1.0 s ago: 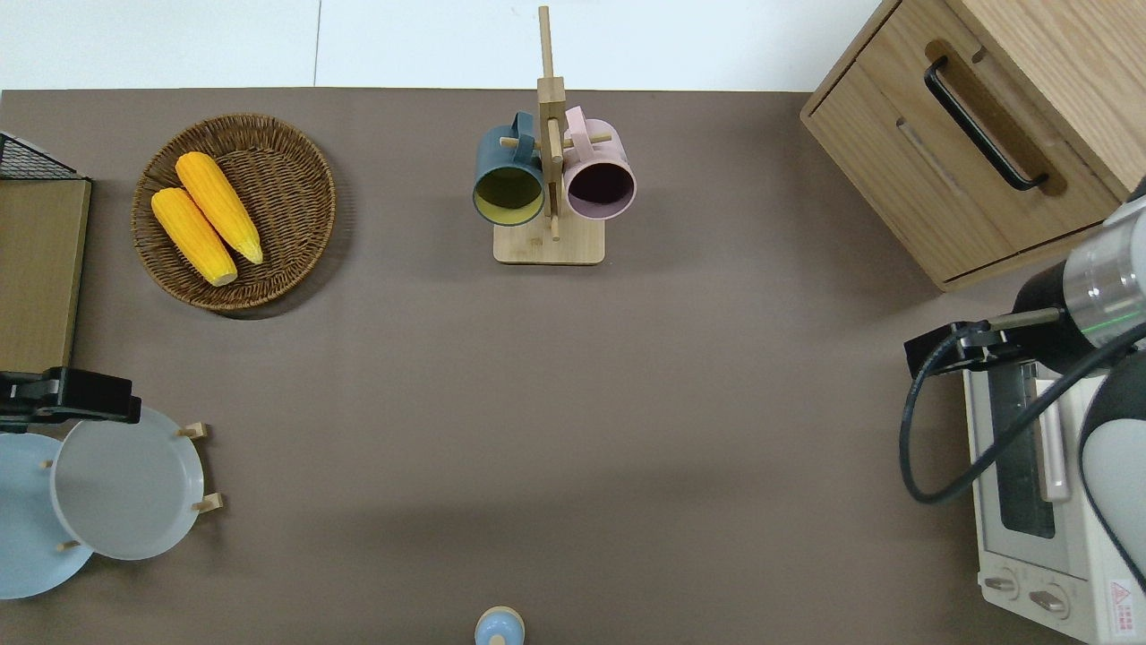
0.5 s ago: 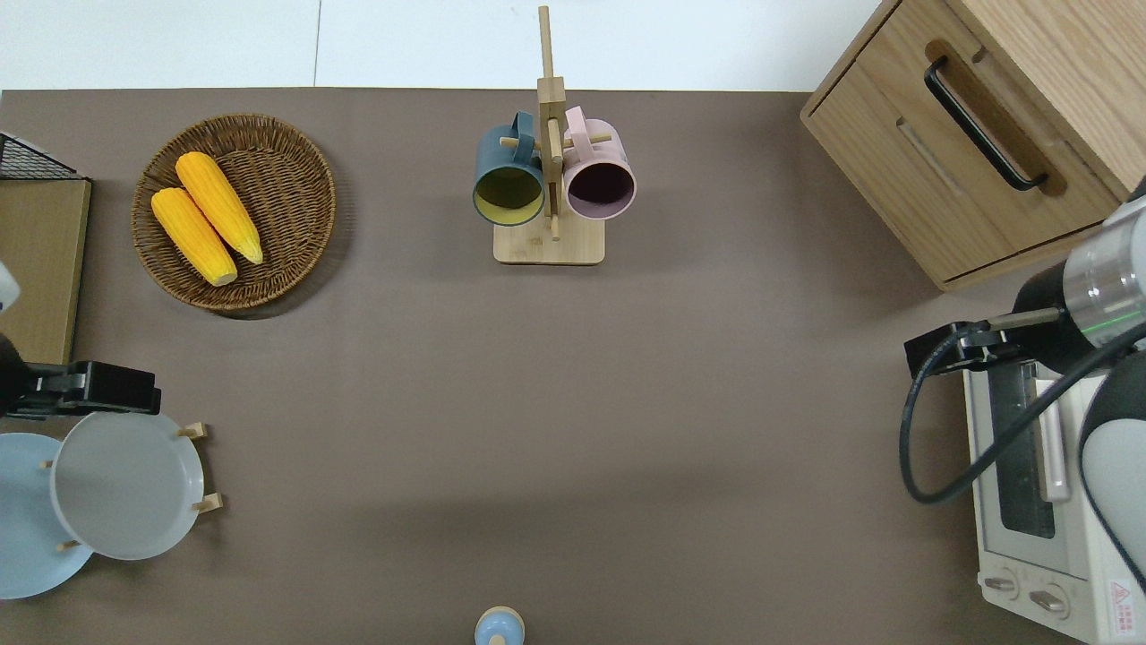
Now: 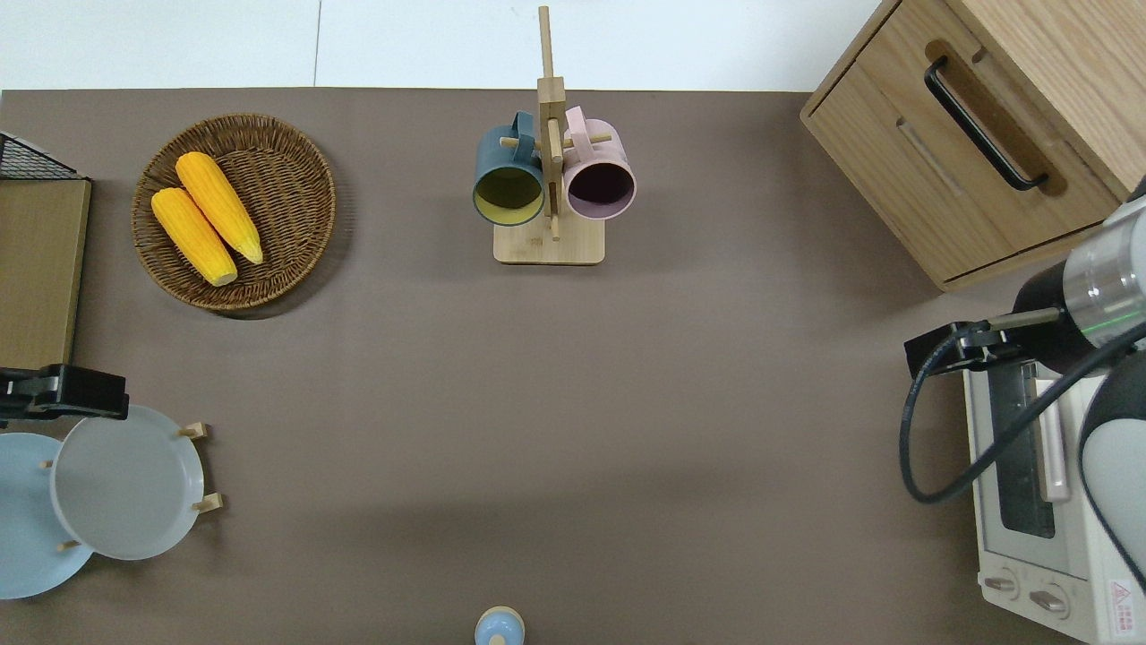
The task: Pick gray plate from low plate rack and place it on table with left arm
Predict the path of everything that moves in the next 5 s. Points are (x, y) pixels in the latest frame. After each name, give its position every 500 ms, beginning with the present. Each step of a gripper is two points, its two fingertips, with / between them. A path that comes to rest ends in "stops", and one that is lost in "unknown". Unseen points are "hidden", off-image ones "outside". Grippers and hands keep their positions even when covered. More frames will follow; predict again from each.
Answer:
gray plate: (127, 482) (127, 482) (127, 482) (127, 482) (128, 482) (113, 479) (86, 475) (29, 490) (60, 489) (196, 470) (285, 459)
left gripper: (127, 408)/(124, 389) (25, 459)/(21, 436) (54, 478)/(48, 462) (92, 477)/(85, 464) (100, 482)/(93, 473) (85, 482)/(78, 475) (56, 480)/(49, 473) outside (18, 505)/(5, 489) (156, 481)/(144, 465) (251, 466)/(240, 450)

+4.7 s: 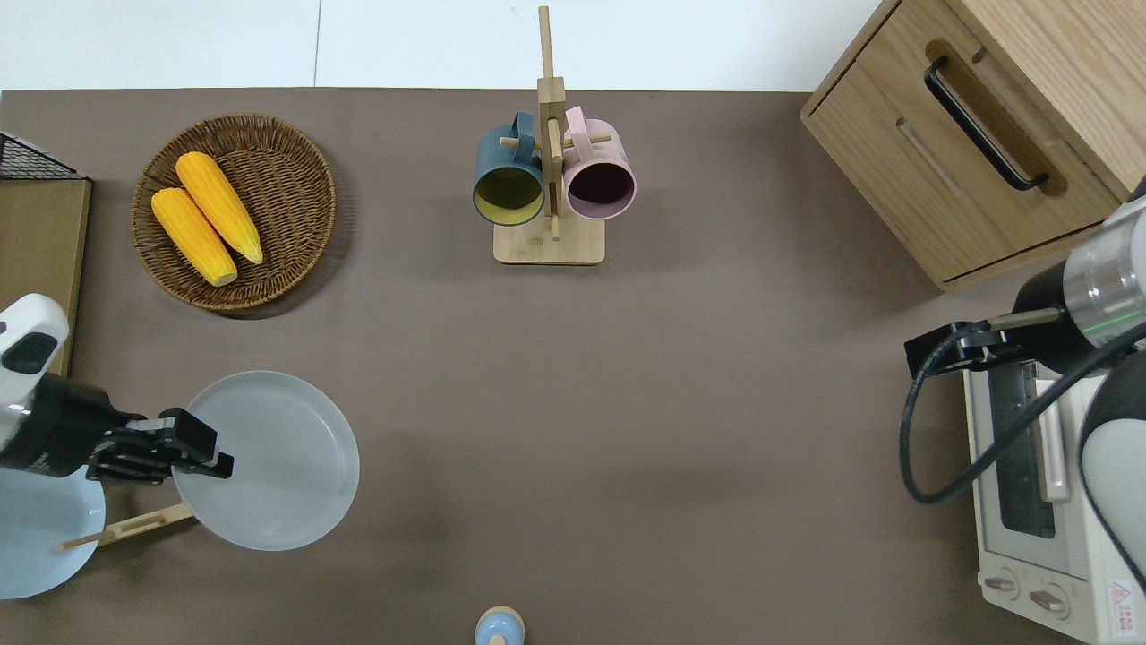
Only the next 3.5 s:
gray plate: (267, 460) (301, 458) (336, 455) (365, 453) (373, 451) stops
left gripper: (231, 468)/(218, 451) (269, 465)/(259, 450) (307, 463)/(299, 448) (338, 460)/(332, 445) (344, 457)/(337, 440) (316, 445)/(309, 427) (223, 413)/(216, 395) (130, 382)/(123, 364)

